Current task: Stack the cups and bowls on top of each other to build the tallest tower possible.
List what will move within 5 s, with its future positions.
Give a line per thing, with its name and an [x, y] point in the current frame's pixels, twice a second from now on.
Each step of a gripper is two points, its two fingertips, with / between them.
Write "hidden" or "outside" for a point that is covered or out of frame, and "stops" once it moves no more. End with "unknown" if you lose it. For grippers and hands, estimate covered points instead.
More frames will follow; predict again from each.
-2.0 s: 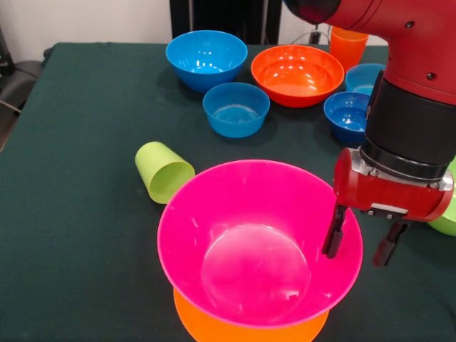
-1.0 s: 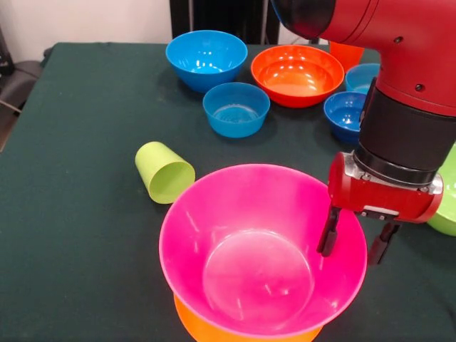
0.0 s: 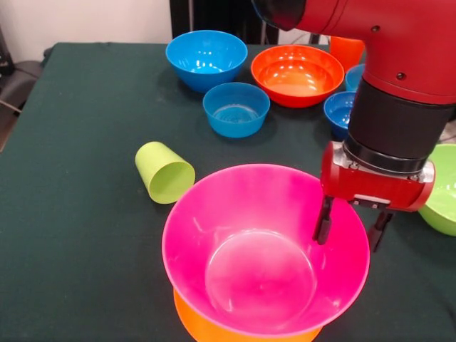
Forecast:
gripper: [366, 251]/[329, 243] [365, 245]/[327, 238] [377, 242]/[339, 235] [380, 239]/[341, 232] [381, 223]/[342, 216] [385, 210]/[345, 203] [390, 193]/[347, 186] [404, 162]/[357, 155] [376, 74]/[330, 66] [340, 38]/[298, 30] [319, 40]/[282, 32]

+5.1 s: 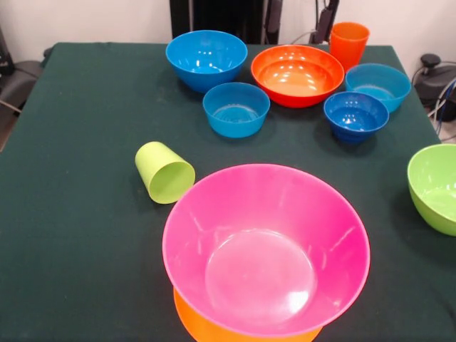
gripper: [318, 40]/[281, 32] [293, 44]/[260, 36] [278, 46]/[248, 37] [265, 63]/[236, 54] [256, 91]/[228, 82] [254, 103]/[227, 95] [249, 112]/[222, 104] [231, 133]/[203, 123] [224, 152]/[193, 142] [221, 157]/[190, 146] [202, 184]/[170, 172]

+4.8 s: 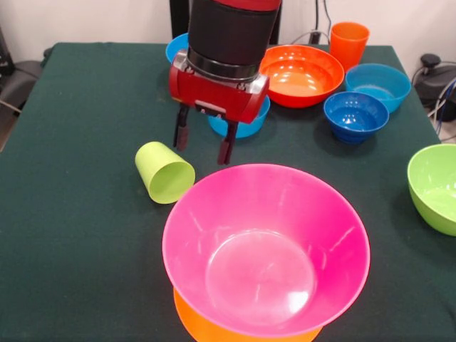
large pink bowl: [266, 250] [266, 259] [270, 263] [278, 254] [280, 247] [271, 232] [263, 225] [261, 224] [282, 225] [294, 226] [294, 226]
gripper: [219, 163]/[188, 152] [188, 196]/[155, 183] [170, 229]/[137, 215] [159, 242]/[127, 228] [147, 264]/[113, 249] [132, 292]/[97, 276] [124, 305]/[90, 289] [117, 315]/[84, 299] [128, 314]/[92, 305] [146, 310]/[109, 307] [156, 312]/[119, 310]

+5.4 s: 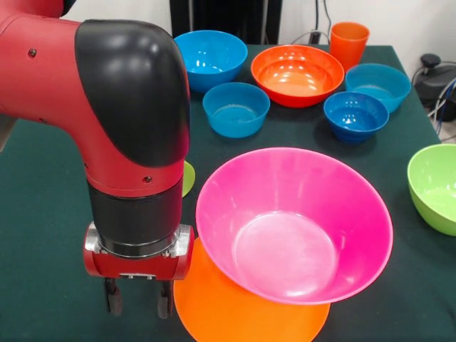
gripper: [162, 313]/[125, 311] [162, 310]/[125, 309] [159, 301]/[120, 302] [124, 288]/[80, 292] [94, 258]/[43, 263] [164, 151]/[104, 156] [270, 42]/[207, 47] [284, 61]/[222, 64] [254, 114]/[201, 115] [224, 136]/[224, 136] [239, 130]/[239, 130]

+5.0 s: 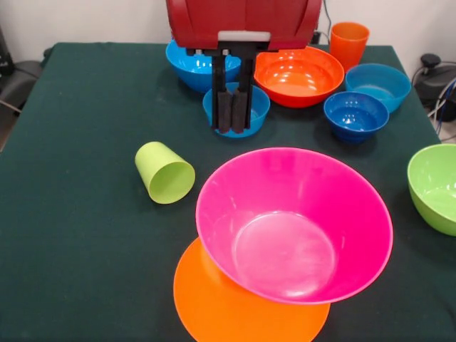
gripper: [237, 129]/[237, 129] [246, 151]/[246, 151] [252, 164]/[252, 164] [263, 170]/[263, 170] [285, 191]/[285, 191] [281, 216]/[281, 216] [265, 243]/[265, 243] [247, 241]/[247, 241] [214, 238]/[214, 238] [207, 238]/[207, 238] [216, 237]/[216, 237]

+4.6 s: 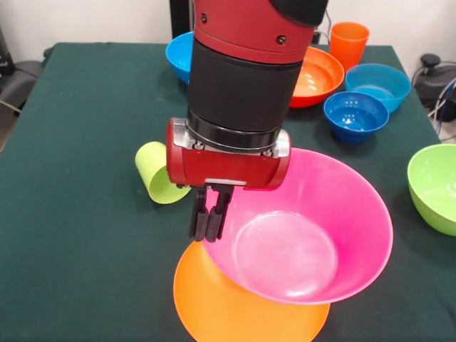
gripper: [210, 238]/[210, 238] [220, 234]/[220, 234] [241, 221]/[241, 221] [269, 225]/[269, 225] [279, 236]/[279, 236] [272, 246]/[272, 246] [272, 257]/[272, 257] [260, 265]/[260, 265] [252, 263]/[252, 263] [253, 265]/[253, 265] [243, 267]/[243, 267]

